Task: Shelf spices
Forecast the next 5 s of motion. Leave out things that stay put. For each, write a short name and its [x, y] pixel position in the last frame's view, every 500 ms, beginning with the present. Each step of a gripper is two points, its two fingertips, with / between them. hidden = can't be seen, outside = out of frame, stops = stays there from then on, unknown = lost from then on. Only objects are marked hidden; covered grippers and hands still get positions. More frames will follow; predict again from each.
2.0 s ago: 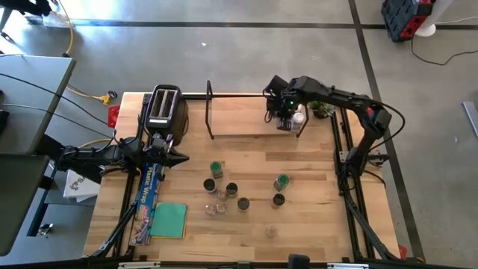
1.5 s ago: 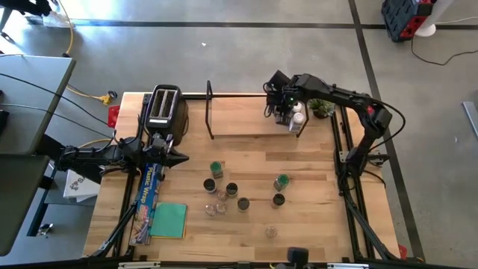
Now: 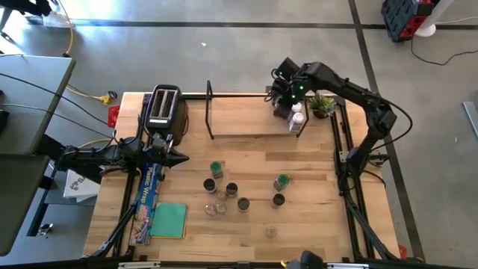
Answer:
robot's right gripper: [279, 108]/[280, 106] [277, 107]/[282, 96] [277, 108]/[281, 98] [278, 107]/[279, 101] [279, 104]/[279, 98] [279, 103]/[279, 98] [277, 113]/[278, 105] [283, 168]/[278, 158] [285, 188]/[276, 175] [287, 189]/[279, 176] [285, 184]/[282, 177]

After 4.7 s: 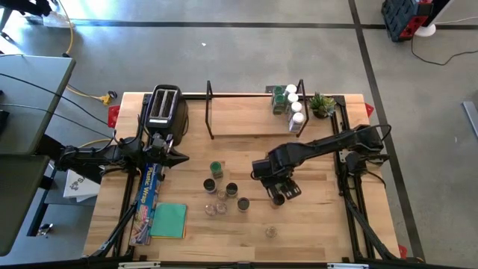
green-lidded spice jar: hidden hidden hidden [276, 179] hidden hidden [268, 170] [271, 134] [283, 119] stops
robot's right gripper: [285, 187]/[279, 176] [282, 177]/[280, 172] [278, 174]/[275, 168] [285, 175]/[277, 164] [280, 177]/[270, 166] [277, 177]/[269, 168] [272, 173]/[269, 164] [274, 128]/[277, 120] [283, 120]/[287, 113] [279, 117]/[285, 109] [278, 114]/[284, 106]

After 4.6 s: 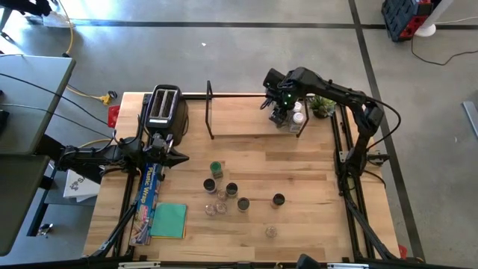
robot's right gripper: [278, 117]/[284, 108] [277, 113]/[284, 105] [281, 108]/[288, 99] [284, 117]/[285, 116] [282, 117]/[282, 117] [278, 114]/[278, 114] [282, 117]/[282, 117] [284, 113]/[284, 113] [286, 117]/[286, 117] [286, 114]/[286, 114] [242, 143]/[242, 143]

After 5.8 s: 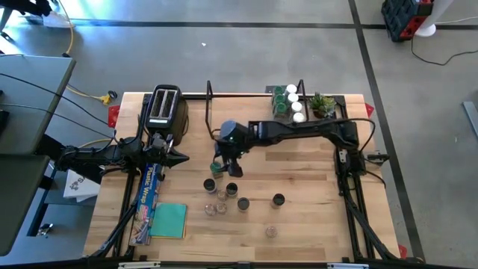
green-lidded spice jar: [217, 170] [216, 170] [215, 170] hidden hidden hidden hidden hidden hidden hidden [280, 126]
robot's right gripper: [218, 171]/[215, 157] [216, 174]/[213, 160] [212, 176]/[210, 165] [209, 156]/[209, 147] [253, 134]/[254, 125] [271, 128]/[273, 119] [272, 130]/[272, 121] [273, 127]/[274, 118] [274, 126]/[275, 117] stops

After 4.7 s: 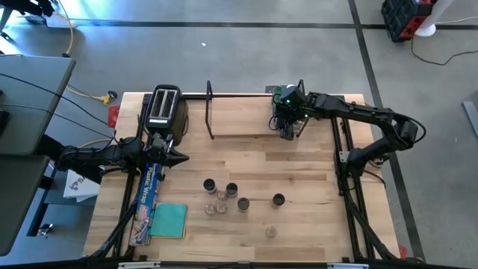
robot's right gripper: [275, 126]/[277, 117] [275, 125]/[277, 113] [275, 121]/[276, 109] [277, 126]/[278, 113] [275, 143]/[275, 139] [278, 130]/[278, 130] [281, 130]/[281, 130] [274, 134]/[274, 134] [280, 129]/[280, 129] [281, 130]/[281, 130] [266, 137]/[266, 136]

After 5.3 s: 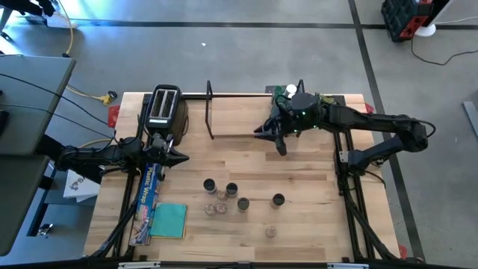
black-lidded spice jar: [278, 201] [278, 201] [278, 201] hidden hidden hidden [258, 173] [257, 170] [256, 167] stops
robot's left gripper: [189, 159]/[189, 159] [189, 159]/[189, 159] [189, 159]/[189, 159] [189, 158]/[189, 158] [189, 158]/[189, 158] [188, 156]/[188, 156] [187, 148]/[187, 148] [184, 134]/[184, 134] [172, 118]/[172, 118] [213, 131]/[213, 131] [262, 153]/[261, 164]
robot's right gripper: [254, 137]/[254, 133] [264, 154]/[268, 145] [282, 207]/[284, 194] [280, 208]/[282, 194] [277, 205]/[278, 191] [275, 198]/[276, 188] [254, 173]/[255, 163] [247, 166]/[249, 155] [261, 151]/[265, 139] [282, 129]/[290, 118] [284, 135]/[292, 126]

